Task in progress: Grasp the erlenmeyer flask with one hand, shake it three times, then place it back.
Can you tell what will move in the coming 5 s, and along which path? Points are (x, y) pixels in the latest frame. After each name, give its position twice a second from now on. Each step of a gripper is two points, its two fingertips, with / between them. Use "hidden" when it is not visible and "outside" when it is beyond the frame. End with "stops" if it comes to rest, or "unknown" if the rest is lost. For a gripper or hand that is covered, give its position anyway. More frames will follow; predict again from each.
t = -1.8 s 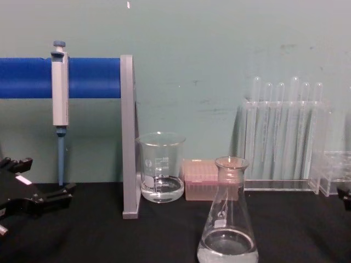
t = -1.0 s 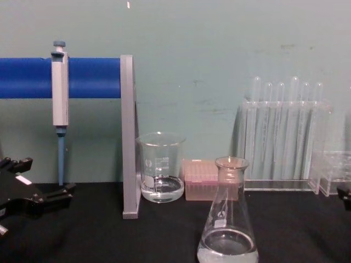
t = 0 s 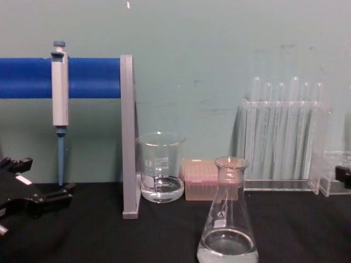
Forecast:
glass erlenmeyer flask: (229, 216) (229, 216) (229, 216) (229, 216) (229, 216) (229, 216) (229, 216) (229, 216) (230, 211) (234, 187) (243, 139)
robot's right gripper: (341, 172)/outside (306, 180)/(341, 165) (262, 195)/(293, 177) (230, 195)/(261, 177) (211, 193)/(242, 174) (200, 188)/(231, 170) (197, 187)/(229, 169) (203, 183)/(224, 171) (207, 182)/(221, 173) (212, 154)/(227, 147) (225, 95)/(240, 90)

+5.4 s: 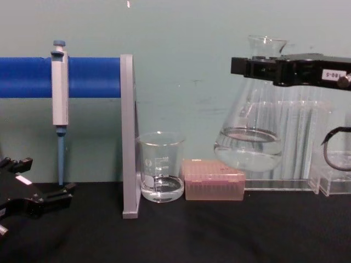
glass erlenmeyer flask: (254, 106) (251, 112) (246, 114) (235, 120) (213, 132) (191, 144) (176, 153) (172, 157) (192, 121) (233, 114) (263, 113)
robot's right gripper: (236, 63)/(252, 60) (233, 70)/(249, 66) (231, 70)/(247, 67) (217, 73)/(232, 69) (189, 77)/(203, 72) (160, 83)/(172, 75) (145, 95)/(154, 84) (141, 100)/(150, 88) (170, 73)/(184, 66) (216, 70)/(233, 66) (252, 72)/(271, 69)

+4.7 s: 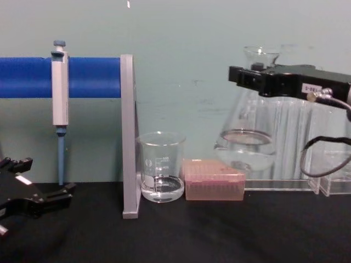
glass erlenmeyer flask: (250, 111) (271, 113) (256, 113) (217, 118) (186, 133) (173, 149) (174, 146) (186, 135) (218, 116) (248, 118) (258, 123)
robot's right gripper: (233, 71)/(251, 68) (257, 74)/(276, 71) (243, 73)/(260, 70) (201, 70)/(216, 66) (162, 80)/(176, 73) (144, 95)/(156, 83) (142, 104)/(154, 91) (157, 83)/(171, 75) (200, 70)/(217, 67) (236, 77)/(253, 75) (246, 83)/(264, 81)

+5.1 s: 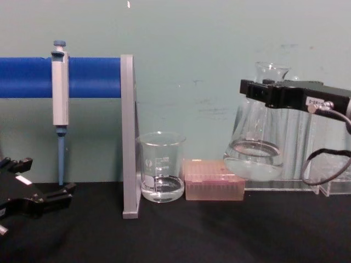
glass erlenmeyer flask: (259, 124) (245, 136) (231, 148) (217, 161) (215, 179) (213, 198) (213, 208) (211, 217) (210, 219) stops
robot's right gripper: (246, 84)/(264, 82) (234, 93)/(252, 90) (213, 108)/(229, 104) (199, 119)/(214, 114) (195, 137)/(210, 131) (193, 157)/(208, 150) (191, 172)/(206, 164) (188, 181)/(203, 173) (186, 185)/(201, 177) (183, 189)/(204, 177) (178, 192)/(211, 174)

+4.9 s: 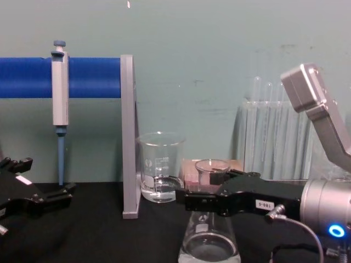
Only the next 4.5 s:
robot's right gripper: (178, 192)/(210, 174) (182, 193)/(214, 174) (211, 197)/(240, 174) (253, 160)/(283, 143) (276, 137)/(314, 131) (273, 177)/(312, 168) (274, 187)/(313, 177) stops

